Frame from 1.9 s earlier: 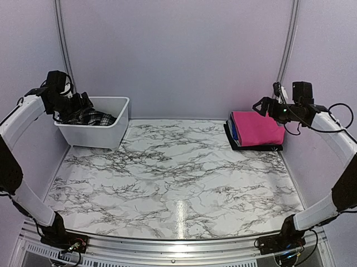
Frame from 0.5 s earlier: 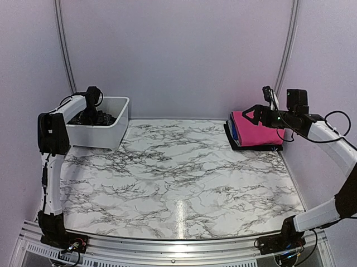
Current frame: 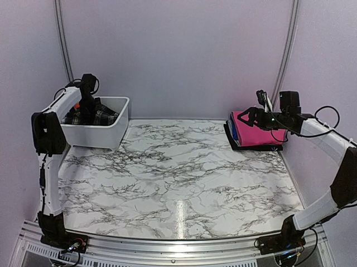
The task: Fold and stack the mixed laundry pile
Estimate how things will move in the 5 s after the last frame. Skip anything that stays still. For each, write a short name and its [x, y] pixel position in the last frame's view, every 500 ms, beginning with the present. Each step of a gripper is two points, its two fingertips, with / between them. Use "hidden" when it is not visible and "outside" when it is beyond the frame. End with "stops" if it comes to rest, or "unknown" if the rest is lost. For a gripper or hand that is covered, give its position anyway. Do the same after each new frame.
black and white plaid skirt: [91, 116] [81, 86] [86, 72] [125, 79] [167, 88] [190, 124] [199, 181] [200, 184] [200, 184] [190, 169] [177, 159]
robot's left gripper: [94, 113]/[94, 113] [76, 58]/[76, 58] [82, 35]/[82, 35] [90, 7]/[90, 7] [155, 9]/[155, 9] [130, 94]/[144, 85] [139, 136]/[156, 137] [174, 145]/[185, 158] [195, 153]/[198, 165] [183, 146]/[183, 146] [152, 135]/[152, 136]
robot's right gripper: [237, 117]/[249, 121] [236, 111]/[248, 116] [236, 109]/[247, 113] [235, 108]/[245, 112] [234, 106]/[244, 111] [236, 111]/[246, 116] [219, 146]/[230, 149] [211, 167]/[221, 170] [214, 172]/[223, 175] [216, 167]/[220, 168] [217, 135]/[225, 136]

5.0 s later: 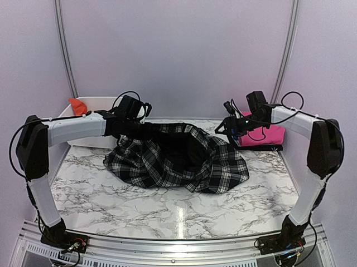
black and white plaid skirt: [177, 159] [177, 160] [177, 160] [177, 160] [177, 160] [179, 160] [181, 160] [181, 159] [181, 155] [185, 131] [187, 134]
robot's left gripper: [152, 134]/[152, 134] [150, 136]/[150, 136] [150, 138]/[150, 138] [150, 137]/[151, 137] [151, 138]/[151, 138] [138, 144]/[144, 148] [135, 146]/[144, 161] [151, 140]/[154, 152] [151, 131]/[151, 131] [145, 75]/[145, 75] [127, 73]/[127, 73]
robot's right gripper: [215, 132]/[223, 134] [221, 158]/[228, 152] [210, 161]/[215, 153] [201, 157]/[205, 147] [203, 154]/[203, 154] [227, 147]/[227, 147] [226, 152]/[226, 152] [227, 152]/[227, 152] [233, 140]/[233, 140] [244, 79]/[244, 79] [261, 77]/[261, 77]

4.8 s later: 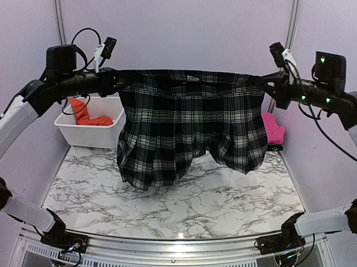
black and white plaid skirt: [188, 123] [184, 150] [181, 173] [181, 173] [185, 168] [184, 174] [180, 187] [180, 187] [180, 187] [180, 187] [181, 191]
robot's left gripper: [133, 78]/[133, 78] [141, 85]/[147, 84] [126, 117]/[145, 118] [131, 159]/[150, 163] [136, 145]/[154, 149] [144, 158]/[155, 161] [132, 172]/[144, 178] [143, 132]/[158, 140] [148, 139]/[156, 145] [151, 146]/[151, 146] [141, 153]/[141, 153]
robot's right gripper: [256, 81]/[256, 81] [241, 105]/[248, 103] [228, 139]/[239, 139] [209, 171]/[217, 171] [221, 155]/[231, 156] [217, 156]/[223, 157] [224, 169]/[232, 170] [221, 150]/[230, 151] [220, 154]/[225, 155] [225, 157]/[225, 157] [230, 155]/[230, 155]

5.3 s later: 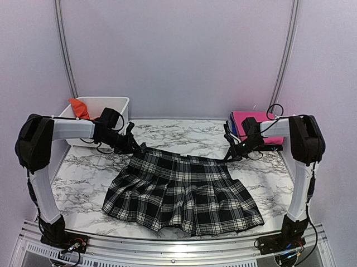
black and white plaid skirt: [181, 194] [181, 195] [181, 195] [180, 195] [181, 192] [185, 184] [184, 187] [184, 187] [184, 187] [185, 176] [183, 93]
robot's left gripper: [139, 151]/[140, 150] [133, 150]/[146, 146] [144, 158]/[156, 159] [148, 160]/[149, 160] [148, 158]/[148, 158] [147, 152]/[148, 152] [147, 155]/[147, 155] [147, 155]/[147, 155] [147, 156]/[147, 156] [145, 140]/[145, 140] [148, 67]/[148, 67]
robot's right gripper: [225, 161]/[225, 161] [225, 161]/[225, 161] [223, 157]/[229, 159] [221, 162]/[228, 165] [223, 163]/[223, 163] [227, 143]/[227, 143] [210, 155]/[214, 155] [212, 159]/[218, 160] [216, 155]/[218, 159] [222, 140]/[222, 140] [234, 70]/[234, 70]

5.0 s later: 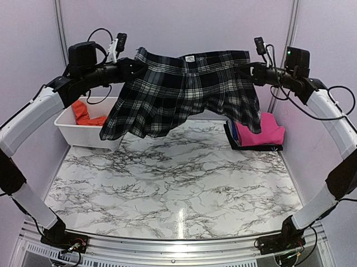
black and white plaid skirt: [183, 92] [187, 119] [186, 113] [185, 134] [179, 168] [180, 169] [180, 170] [180, 171] [176, 181] [175, 184] [171, 179]
robot's left gripper: [148, 67]/[148, 67] [156, 72]/[156, 72] [163, 73]/[163, 73] [142, 89]/[142, 89] [137, 115]/[137, 115] [149, 134]/[149, 134] [140, 127]/[157, 128] [139, 163]/[156, 166] [151, 149]/[167, 154] [152, 139]/[170, 144] [154, 162]/[167, 166]
robot's right gripper: [234, 70]/[234, 70] [226, 71]/[226, 71] [222, 70]/[222, 70] [247, 79]/[247, 79] [234, 127]/[234, 127] [221, 147]/[221, 147] [224, 138]/[234, 139] [215, 167]/[223, 167] [201, 198]/[208, 196] [200, 165]/[207, 165] [201, 185]/[206, 185]

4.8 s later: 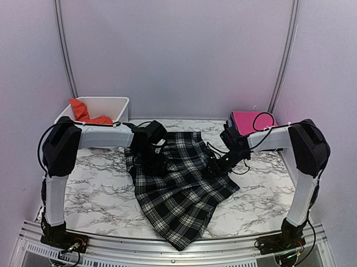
black and white plaid skirt: [176, 184] [163, 171] [162, 170] [163, 170] [163, 170] [165, 171] [159, 167] [162, 164] [157, 175] [154, 180] [157, 173]
robot's left gripper: [150, 165]/[165, 170] [146, 148]/[161, 151] [142, 162]/[156, 172] [137, 197]/[152, 211] [130, 209]/[148, 224] [130, 206]/[131, 207] [122, 152]/[124, 153] [148, 127]/[150, 128] [150, 165]/[150, 165] [130, 145]/[130, 145] [155, 116]/[155, 116]
robot's right gripper: [202, 178]/[208, 178] [193, 189]/[198, 187] [196, 200]/[199, 190] [201, 210]/[203, 199] [198, 204]/[198, 204] [196, 210]/[196, 210] [182, 199]/[182, 199] [196, 164]/[196, 164] [195, 176]/[195, 176] [186, 180]/[186, 180] [199, 165]/[199, 165]

